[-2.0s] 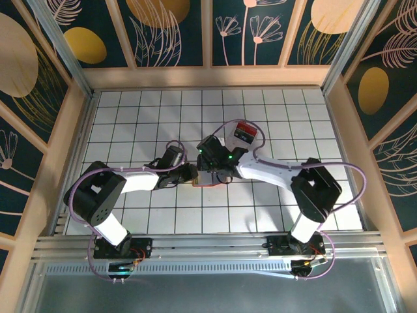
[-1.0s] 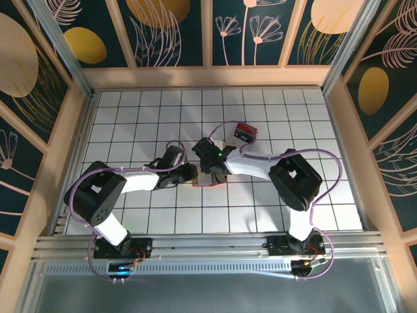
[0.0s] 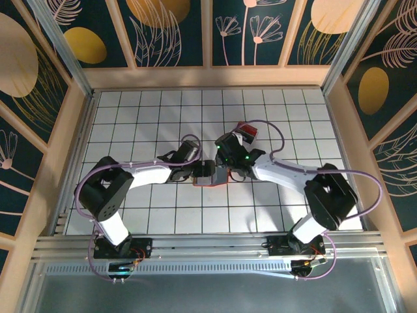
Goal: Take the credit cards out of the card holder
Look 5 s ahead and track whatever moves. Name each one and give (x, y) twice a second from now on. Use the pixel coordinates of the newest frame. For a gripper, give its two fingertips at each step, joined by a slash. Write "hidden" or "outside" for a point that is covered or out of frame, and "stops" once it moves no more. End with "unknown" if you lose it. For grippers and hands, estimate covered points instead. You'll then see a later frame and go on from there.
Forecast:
robot's left gripper: (193, 169)/(211, 168) (192, 169)/(213, 170) (192, 169)/(213, 170) (190, 166)/(205, 167) (199, 168)/(204, 169) (200, 170)/(204, 170) (197, 170)/(204, 170) (191, 170)/(198, 169) stops
robot's right gripper: (221, 157)/(224, 157) (221, 154)/(221, 154) (223, 164)/(223, 164) (223, 168)/(223, 169) (223, 168)/(223, 168) (218, 159)/(218, 160) (213, 169)/(214, 170) (211, 172)/(214, 174) (208, 172)/(212, 174) stops

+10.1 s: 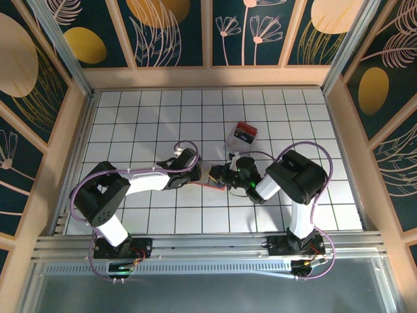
robot's left gripper: (189, 172)/(196, 171) (191, 172)/(196, 171) (191, 171)/(196, 171) (190, 169)/(194, 169) (186, 165)/(191, 165) (184, 159)/(193, 159) (177, 155)/(199, 156) stops
robot's right gripper: (208, 172)/(208, 173) (209, 173)/(209, 173) (213, 170)/(213, 170) (219, 164)/(219, 164) (218, 152)/(218, 152) (230, 140)/(231, 140) (239, 131)/(239, 131) (237, 135)/(237, 135) (238, 139)/(238, 138) (238, 142)/(238, 142) (235, 145)/(238, 143)

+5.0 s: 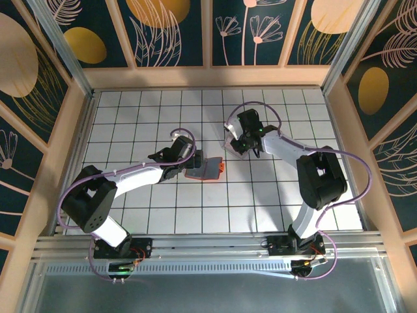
red card holder: (205, 168) (204, 168) (204, 168) (203, 168) (203, 168) (204, 169) (206, 171) (209, 174) (211, 176) stops
robot's left gripper: (175, 155)/(197, 155) (167, 154)/(189, 150) (146, 160)/(166, 150) (138, 165)/(156, 152) (139, 167)/(157, 154) (140, 167)/(158, 154) (147, 161)/(166, 151) (162, 160)/(183, 154) (171, 167)/(193, 166) (171, 170)/(192, 169) (170, 170)/(191, 170)
robot's right gripper: (235, 145)/(238, 143) (236, 133)/(239, 132) (202, 153)/(208, 152) (188, 166)/(200, 164) (188, 169)/(200, 167) (193, 169)/(199, 168) (200, 175)/(203, 174) (203, 177)/(207, 176) (203, 177)/(207, 176) (204, 176)/(207, 175) (207, 175)/(211, 174)

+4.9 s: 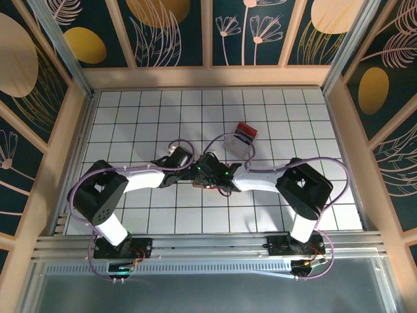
robot's left gripper: (170, 170)/(191, 170) (170, 169)/(191, 170) (171, 169)/(192, 170) (183, 167)/(204, 168) (183, 168)/(204, 171) (187, 166)/(208, 169) (195, 166)/(217, 170) (195, 166)/(216, 170) (191, 168)/(212, 170) (187, 170)/(205, 170) (187, 170)/(205, 170)
robot's right gripper: (206, 175)/(209, 174) (212, 174)/(217, 174) (215, 174)/(221, 174) (217, 173)/(222, 173) (226, 168)/(233, 169) (235, 162)/(240, 164) (231, 166)/(232, 166) (229, 172)/(229, 172) (231, 176)/(231, 176) (229, 171)/(229, 171) (220, 158)/(220, 158)

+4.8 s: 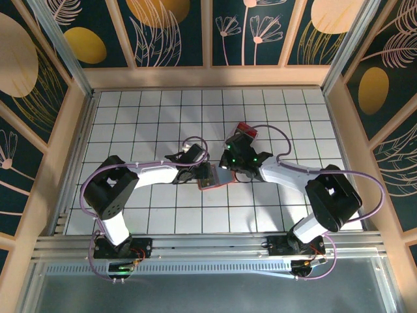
robot's left gripper: (187, 170)/(205, 170) (185, 170)/(204, 170) (181, 177)/(197, 176) stops
robot's right gripper: (224, 161)/(224, 161) (218, 163)/(218, 163) (212, 169)/(214, 170) (211, 174)/(215, 175) (209, 175)/(213, 176) (209, 175)/(212, 176) (208, 176)/(211, 177) (206, 175)/(209, 176) (205, 176)/(208, 177) (207, 176)/(209, 177) (209, 176)/(210, 177)

